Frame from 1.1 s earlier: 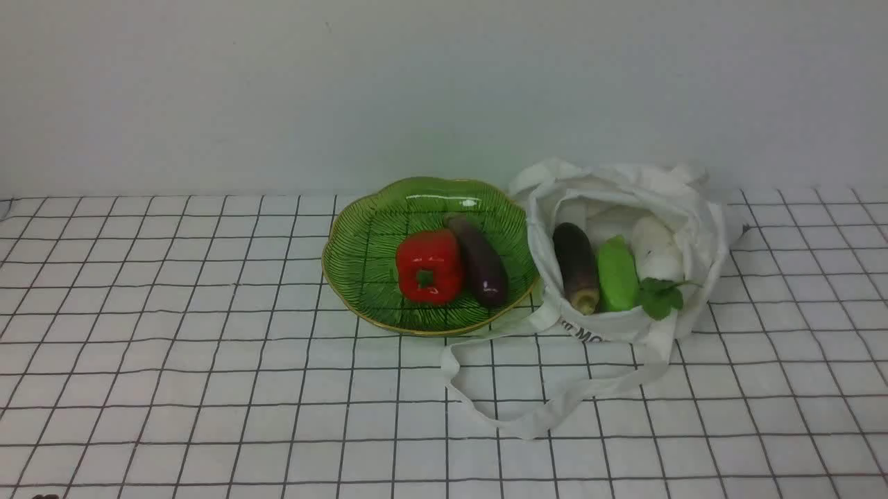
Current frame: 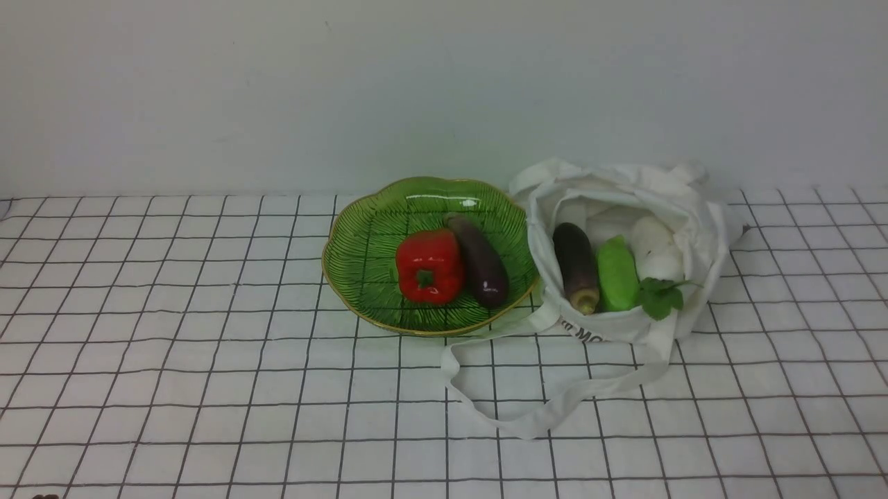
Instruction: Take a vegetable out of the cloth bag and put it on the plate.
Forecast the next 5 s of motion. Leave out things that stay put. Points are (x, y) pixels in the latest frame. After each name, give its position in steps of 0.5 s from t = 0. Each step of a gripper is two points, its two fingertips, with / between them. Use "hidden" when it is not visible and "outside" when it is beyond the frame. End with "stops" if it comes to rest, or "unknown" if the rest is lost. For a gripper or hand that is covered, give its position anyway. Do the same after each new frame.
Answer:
dark eggplant with pale stem: (576, 266) (576, 266) (576, 266) (576, 266) (576, 266) (576, 266) (575, 265) (576, 253) (602, 222) (484, 227) (461, 246)
red bell pepper: (430, 268) (430, 268) (430, 268) (430, 268) (430, 268) (430, 268) (429, 268) (424, 268) (423, 268) (422, 268) (412, 271)
robot's right gripper: outside outside outside outside (758, 327)/(766, 327) (572, 296)/(612, 294) (569, 310)/(604, 309) (584, 295)/(603, 294) (650, 273)/(672, 271) (503, 284)/(522, 281) (458, 299)/(511, 291)

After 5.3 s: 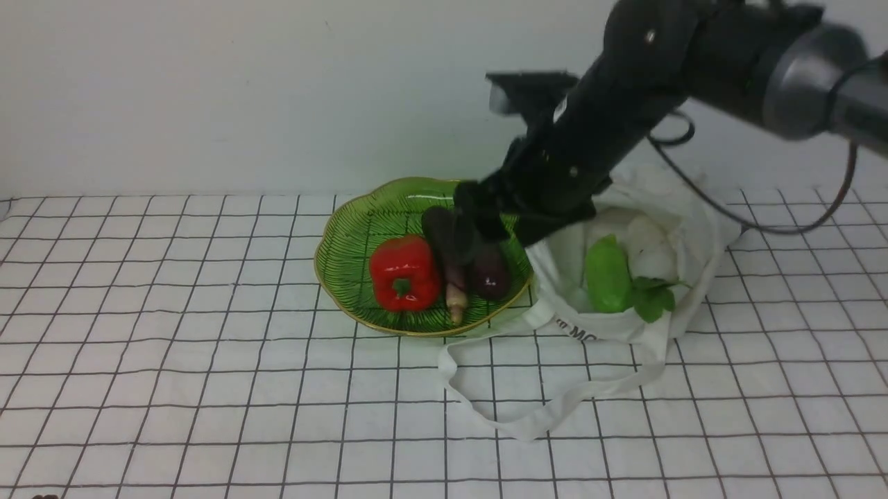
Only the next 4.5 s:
robot's right gripper: (457, 255)/(516, 241) (617, 37)/(625, 36) outside outside outside outside outside outside stops

